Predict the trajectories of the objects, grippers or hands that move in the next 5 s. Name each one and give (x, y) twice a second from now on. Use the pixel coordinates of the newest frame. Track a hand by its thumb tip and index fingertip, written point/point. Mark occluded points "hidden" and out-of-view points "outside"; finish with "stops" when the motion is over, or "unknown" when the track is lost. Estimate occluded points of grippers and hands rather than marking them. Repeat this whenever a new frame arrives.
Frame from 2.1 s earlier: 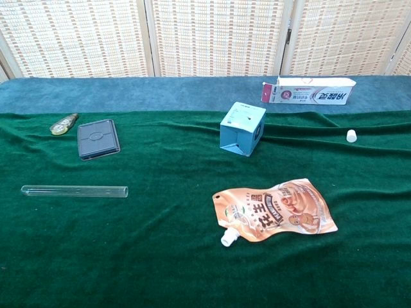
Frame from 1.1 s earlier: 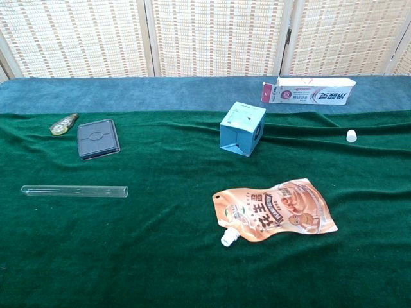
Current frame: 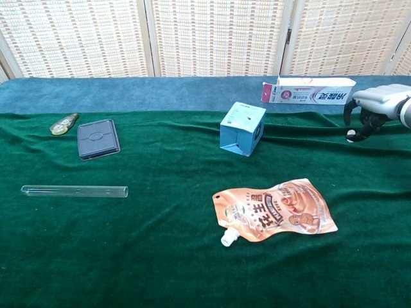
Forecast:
white stopper: (351, 136) (353, 137) (354, 136) (353, 136) (353, 135) (367, 139) (390, 164) (386, 172) (380, 169) (380, 169) (390, 165)
right robot hand: (347, 137)/(347, 124) (351, 140)/(353, 130) (352, 140)/(354, 130) (350, 141)/(353, 130) (349, 140)/(354, 128) (365, 144)/(368, 131) (390, 167)/(390, 153) (395, 176)/(389, 162) (400, 178)/(387, 164) (390, 186)/(378, 171) (403, 178)/(390, 164)

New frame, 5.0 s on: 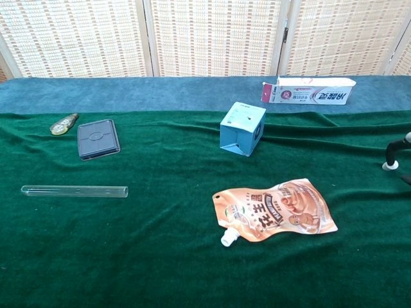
white stopper: (390, 165) (391, 163) (390, 162) (390, 162) (390, 162) (390, 162) (390, 162) (389, 162) (393, 151) (404, 126) hidden
right robot hand: (403, 178)/(390, 164) (406, 172)/(394, 158) (407, 159)/(398, 144) (403, 155)/(398, 139) (390, 165)/(389, 151) (389, 167)/(390, 154) (389, 165)/(390, 154) (387, 163)/(390, 153) (392, 151)/(395, 141) (407, 125)/(407, 113) outside

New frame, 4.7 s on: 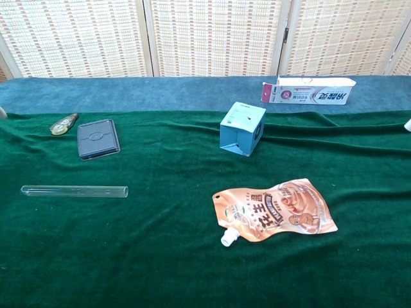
white stopper: (410, 125) hidden hidden hidden hidden (399, 120) (344, 112) (262, 100) (221, 95) (210, 99) (206, 105)
clear glass test tube: (74, 191) (74, 191) (74, 191) (74, 191) (76, 189) (81, 177) (97, 156) (127, 142) (147, 142) (154, 146) (155, 149)
left robot hand: (0, 146)/(4, 116) (35, 184)/(57, 152) (62, 199)/(77, 173) (76, 202)/(86, 184) (78, 196)/(86, 183) (81, 184)/(88, 172) (96, 163)/(104, 152) (124, 149)/(132, 138) (144, 151)/(152, 138) (150, 156)/(158, 143) (151, 158)/(158, 146)
right robot hand: outside outside outside outside outside (405, 120)/(404, 109) (349, 112)/(347, 100) (265, 100)/(263, 86) (223, 95)/(222, 80) (212, 99)/(212, 84) (207, 106)/(207, 90)

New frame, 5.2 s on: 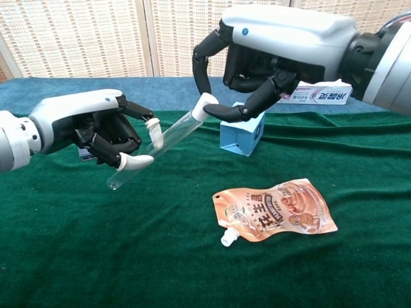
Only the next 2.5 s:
white stopper: (205, 107) (195, 107) (192, 112) (164, 119) (141, 150) (137, 177)
clear glass test tube: (155, 150) (157, 154) (149, 154) (136, 156) (112, 161) (105, 172)
left robot hand: (152, 159)/(159, 147) (155, 160)/(162, 148) (154, 157)/(159, 147) (141, 161)/(146, 151) (114, 169)/(121, 159) (105, 179)/(111, 170)
right robot hand: (205, 108)/(205, 92) (195, 110)/(196, 94) (193, 115)/(194, 100) (204, 106)/(179, 66) (287, 65)/(251, 13) (339, 55)/(305, 2)

